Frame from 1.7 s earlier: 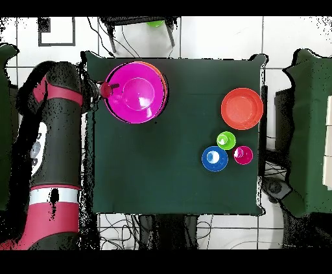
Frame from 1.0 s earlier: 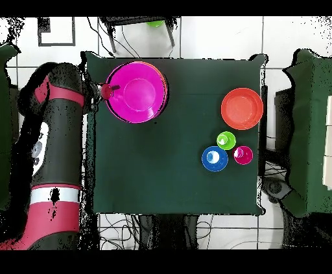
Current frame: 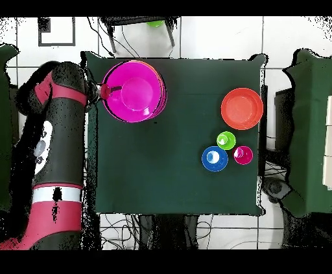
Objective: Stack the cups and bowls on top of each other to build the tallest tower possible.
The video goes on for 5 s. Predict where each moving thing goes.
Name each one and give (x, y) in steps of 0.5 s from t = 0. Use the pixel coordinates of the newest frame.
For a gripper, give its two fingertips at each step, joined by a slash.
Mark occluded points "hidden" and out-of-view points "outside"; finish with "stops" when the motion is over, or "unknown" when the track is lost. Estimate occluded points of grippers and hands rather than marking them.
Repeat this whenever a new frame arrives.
gripper: (110, 87)/(118, 87) (109, 86)/(117, 87) (108, 84)/(117, 85) (107, 81)/(116, 83) (104, 81)/(114, 83) (101, 83)/(111, 85) (100, 87)/(110, 90) (107, 85)/(118, 89) (127, 79)/(138, 85) (141, 79)/(152, 86) (159, 82)/(170, 89)

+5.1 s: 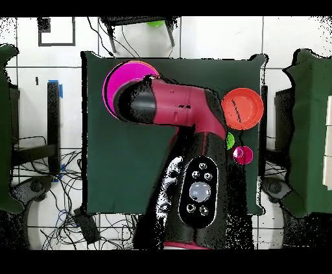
gripper: (163, 82)/(173, 89) (185, 85)/(195, 92) (194, 89)/(204, 96) (186, 85)/(195, 90) (180, 74)/(189, 79) (186, 74)/(195, 79) (191, 79)/(201, 83) (200, 82)/(209, 86) (210, 83)/(220, 86) (216, 78)/(226, 82) (220, 81)/(230, 84)

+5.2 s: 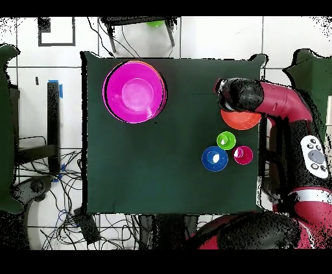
red bowl: (242, 109) (242, 109) (242, 109) (242, 109) (241, 107) (241, 105) (242, 104) (240, 101) (235, 95) (227, 89) (216, 83)
gripper: (223, 88)/(233, 91) (223, 92)/(233, 96) (221, 91)/(230, 94) (220, 91)/(229, 94) (217, 96)/(226, 98) (223, 96)/(224, 96) (223, 96)/(224, 96) (224, 93)/(224, 93) (220, 82)/(220, 82) (208, 74)/(208, 74) (191, 64)/(191, 64)

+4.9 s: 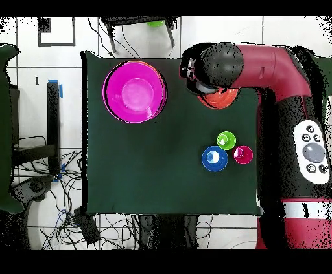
red bowl: (218, 85) (206, 71) (193, 60) (166, 52) (140, 49) (127, 44) (128, 45) (130, 45) (134, 46) (139, 51) (144, 57)
gripper: (200, 71)/(200, 71) (185, 55)/(185, 55) (173, 40)/(173, 40) (136, 35)/(136, 35) (91, 41)/(91, 41) (78, 43)/(78, 43) (89, 33)/(89, 33) (96, 38)/(96, 38) (100, 44)/(100, 44) (109, 48)/(109, 48) (114, 54)/(114, 54)

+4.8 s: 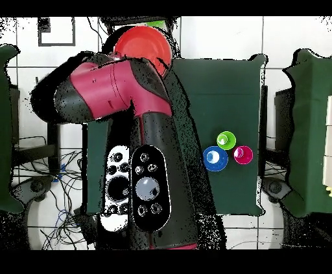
red bowl: (143, 55) (147, 59) (149, 66) (144, 75) (140, 80) (143, 82) (145, 84) (143, 87) (140, 89) (137, 91) (136, 94)
gripper: (112, 52)/(112, 52) (117, 57)/(117, 57) (120, 63)/(120, 63) (116, 72)/(116, 72) (112, 75)/(112, 75) (114, 77)/(114, 77) (118, 79)/(118, 79) (116, 83)/(116, 83) (113, 84)/(113, 84) (111, 84)/(115, 84) (106, 83)/(118, 83)

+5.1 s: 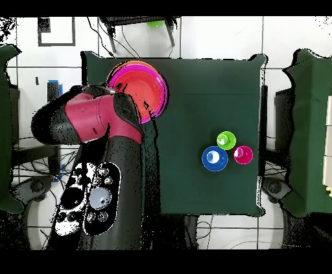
gripper: (106, 83)/(118, 83) (105, 82)/(117, 83) (104, 82)/(117, 83) (109, 79)/(122, 81) (115, 74)/(128, 76) (133, 74)/(147, 77) (166, 83)/(178, 87) (181, 87)/(193, 92) (188, 95)/(198, 99) (193, 109)/(202, 114) (199, 118)/(208, 122)

